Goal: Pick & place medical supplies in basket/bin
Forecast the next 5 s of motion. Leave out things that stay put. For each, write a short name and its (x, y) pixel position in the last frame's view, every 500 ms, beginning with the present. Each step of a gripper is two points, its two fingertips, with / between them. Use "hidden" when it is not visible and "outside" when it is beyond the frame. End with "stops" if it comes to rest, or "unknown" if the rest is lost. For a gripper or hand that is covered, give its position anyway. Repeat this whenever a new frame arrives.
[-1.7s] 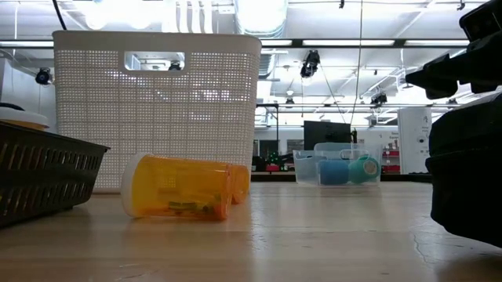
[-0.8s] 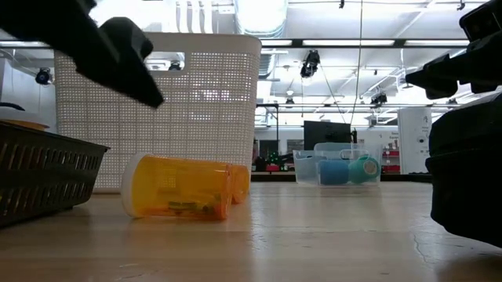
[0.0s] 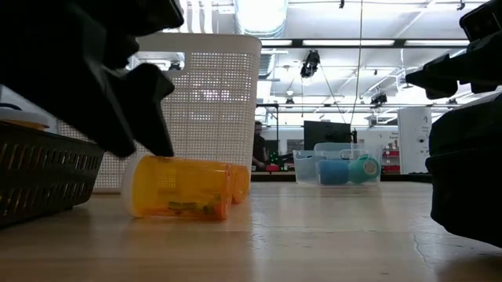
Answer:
orange pill bottle with white cap: (177, 186) (177, 186) (177, 182) (176, 157) (175, 133) (122, 119) (57, 107) (4, 99) (2, 108) hidden hidden
robot's left gripper: (168, 155)/(126, 151) (161, 180)/(115, 185) (161, 187)/(126, 193) (156, 192)/(125, 198) (159, 153)/(129, 151) (92, 62)/(56, 36) outside outside outside outside outside

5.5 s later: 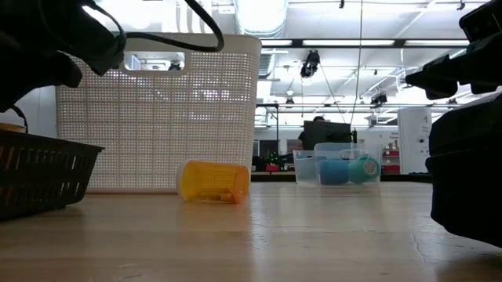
robot's left gripper: outside (72, 47)/(48, 16) (190, 6)/outside (189, 57)/(172, 31) (186, 13)/outside (150, 34)/(148, 4) (154, 72)/(158, 64) (161, 87)/(170, 88) (175, 87)/(175, 81) (207, 99)/(205, 93) (215, 130)/(214, 132)

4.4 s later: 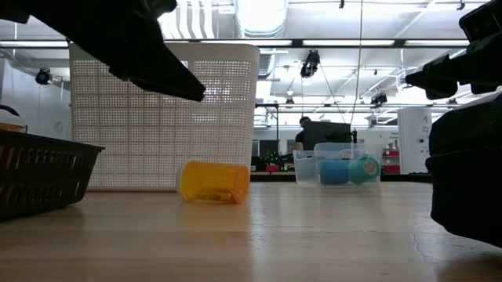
orange pill bottle with white cap: (213, 182) (213, 182) (213, 182) (214, 182) (217, 182) (224, 183) (223, 184) (224, 185) (223, 185) (222, 184) (221, 172)
robot's left gripper: (203, 97)/(202, 91) (219, 123)/(219, 122) (203, 149)/(198, 155) (198, 164)/(191, 170) (200, 179)/(192, 186) (205, 173)/(190, 170) (206, 172)/(186, 176) (216, 161)/(194, 166) (216, 178)/(191, 188) (213, 182)/(190, 191) (213, 179)/(192, 187)

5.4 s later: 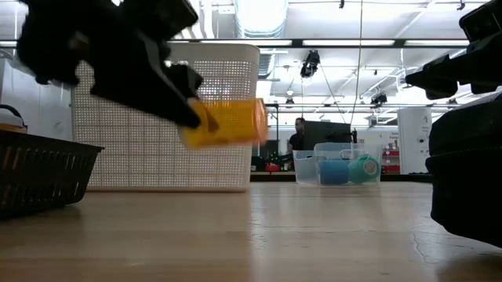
orange pill bottle with white cap: (222, 123) (156, 27) hidden hidden hidden hidden hidden hidden hidden hidden hidden
robot's left gripper: (215, 130)/(196, 126) (157, 47)/(141, 19) outside outside outside outside outside outside outside outside outside

